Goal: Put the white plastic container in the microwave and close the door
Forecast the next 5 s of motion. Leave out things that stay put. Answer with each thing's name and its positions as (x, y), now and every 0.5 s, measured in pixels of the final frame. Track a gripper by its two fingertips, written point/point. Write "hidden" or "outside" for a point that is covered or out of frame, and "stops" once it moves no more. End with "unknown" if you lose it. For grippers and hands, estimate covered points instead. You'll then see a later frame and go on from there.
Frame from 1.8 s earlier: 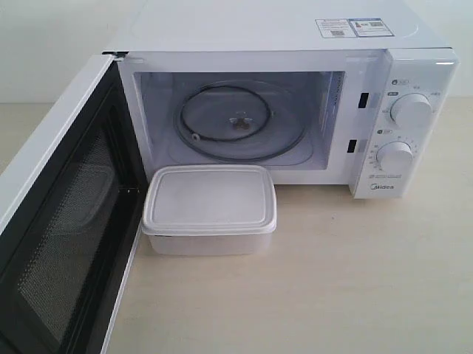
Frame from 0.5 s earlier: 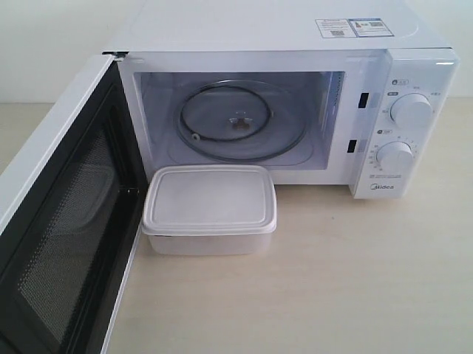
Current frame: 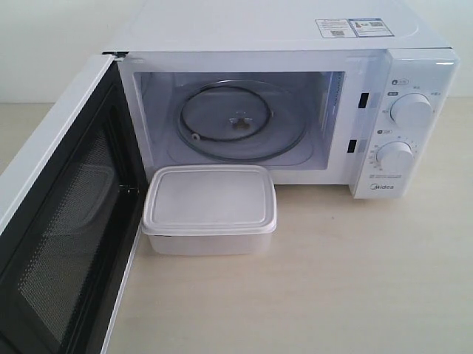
right gripper: outside outside outside (408, 121)/(415, 113) (299, 155)/(327, 139) (219, 194)/(255, 168) (195, 225)/(226, 185) (178, 223)/(202, 195) (212, 213)/(228, 190) (200, 204)/(216, 178) (201, 220)/(212, 186)

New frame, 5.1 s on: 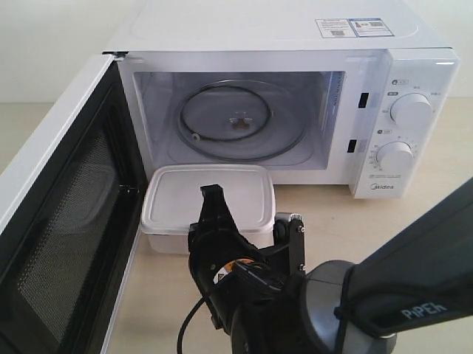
white plastic container: (208, 209) (211, 209) (242, 202) (240, 177) (238, 151) (236, 125) (238, 124) (239, 119) (237, 110) (237, 106) (241, 113)
right gripper: (201, 223)/(211, 188) (205, 224)/(212, 191) (242, 226)/(256, 192) (239, 198)/(255, 163) (237, 171)/(253, 133) (234, 143)/(251, 103) (237, 138)/(253, 96) (239, 130)/(256, 88) (238, 119)/(257, 80) (237, 116)/(255, 77) (238, 114)/(256, 76)

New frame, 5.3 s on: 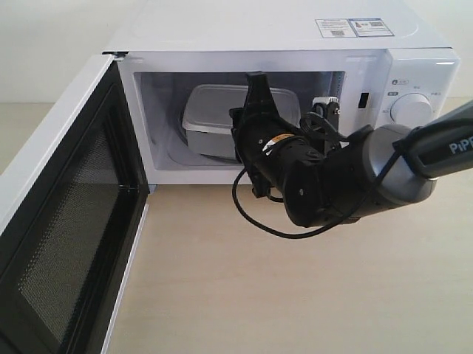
right gripper: (238, 111)/(256, 74) (259, 136)/(223, 116) (223, 153)/(264, 141) (201, 161)/(288, 154) (200, 156)/(286, 150) (204, 165)/(282, 156) (245, 227)/(290, 231) (311, 319)/(326, 344) (336, 349)/(356, 353) (345, 353)/(366, 353) (349, 348)/(369, 353)

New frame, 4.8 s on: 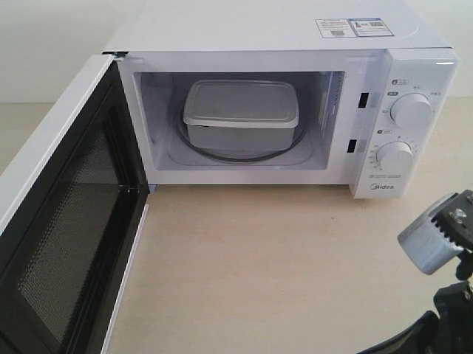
right gripper: (347, 353)/(368, 353) (351, 338)/(370, 353) outside outside outside outside outside outside outside outside outside

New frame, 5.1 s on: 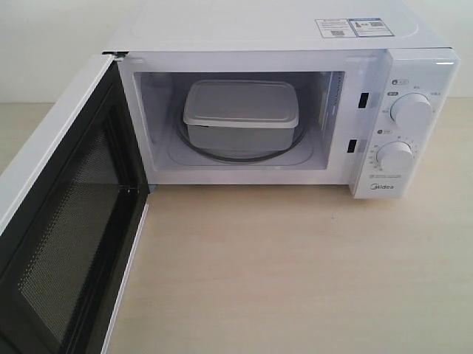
white microwave door: (65, 230) (65, 230) (65, 230) (65, 230) (65, 230) (65, 230) (98, 232) (180, 222) (238, 189) (251, 167) (253, 159)
left gripper: outside outside outside outside outside outside outside (120, 168)/(122, 163) (181, 154)/(183, 148) (179, 131)/(181, 126) (194, 112)/(196, 107)

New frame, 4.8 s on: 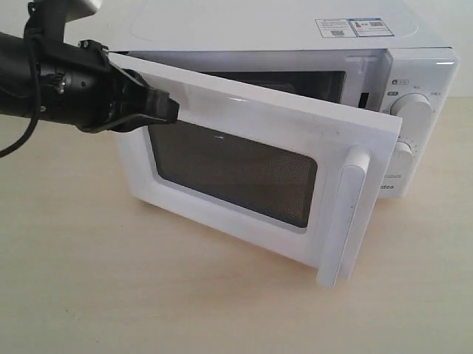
white microwave door: (252, 162) (253, 153) (252, 146) (251, 139) stops
left gripper: (175, 114)/(177, 109) (229, 109)/(231, 103) (232, 103)/(234, 97) (234, 97)/(236, 92) outside outside outside outside outside outside outside

